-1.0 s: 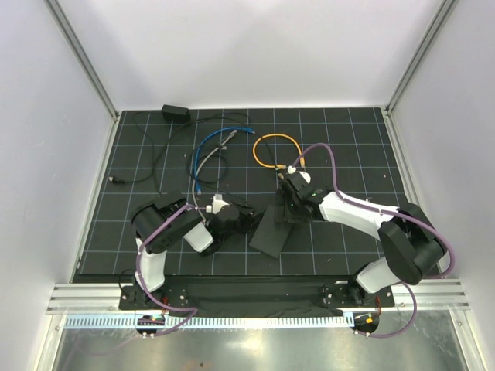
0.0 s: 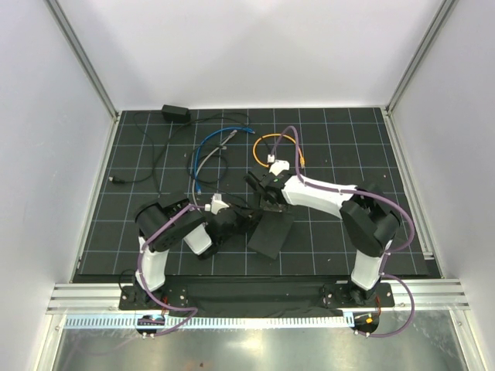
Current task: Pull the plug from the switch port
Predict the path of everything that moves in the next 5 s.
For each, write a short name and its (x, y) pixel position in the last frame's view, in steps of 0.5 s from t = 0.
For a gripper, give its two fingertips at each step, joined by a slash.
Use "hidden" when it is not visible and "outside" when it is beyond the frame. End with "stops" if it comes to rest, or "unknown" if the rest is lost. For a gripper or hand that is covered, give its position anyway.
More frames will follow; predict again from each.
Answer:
black network switch: (271, 233) (269, 235) (271, 242) (272, 244) (272, 244) (272, 244) (273, 239) (273, 234) (272, 232) stops
black ethernet cable: (214, 177) (214, 177) (211, 174) (207, 170) (203, 167) stops
blue ethernet cable: (213, 148) (213, 148) (212, 144) (209, 141) stops
left gripper: (255, 220)/(259, 214) (253, 222)/(256, 216) (242, 212)/(245, 206) (232, 210)/(236, 204) (225, 214)/(232, 209) (233, 239)/(243, 238) (248, 247)/(257, 241) (260, 253)/(268, 243) (243, 240)/(251, 233) (223, 225)/(233, 224) (227, 230)/(237, 227)
right gripper: (260, 208)/(285, 213) (261, 213)/(286, 217) (267, 220)/(291, 223) (282, 224)/(301, 228) (299, 228)/(312, 235) (305, 248)/(318, 251) (288, 230)/(302, 233) (270, 210)/(286, 212) (284, 217)/(297, 219) (305, 237)/(318, 240) (297, 232)/(309, 234)

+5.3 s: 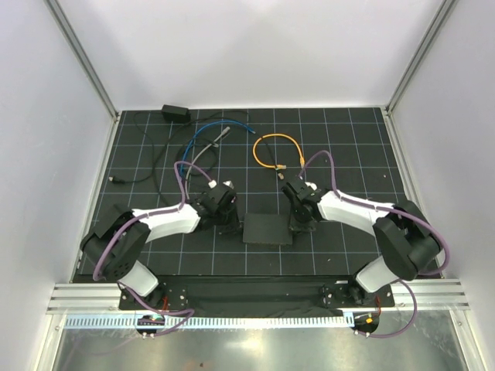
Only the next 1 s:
left gripper: (230, 233)/(240, 230) (224, 229)/(232, 222) (217, 226)/(224, 215)
right gripper: (292, 229)/(305, 231) (292, 218)/(301, 226) (292, 207)/(296, 221)

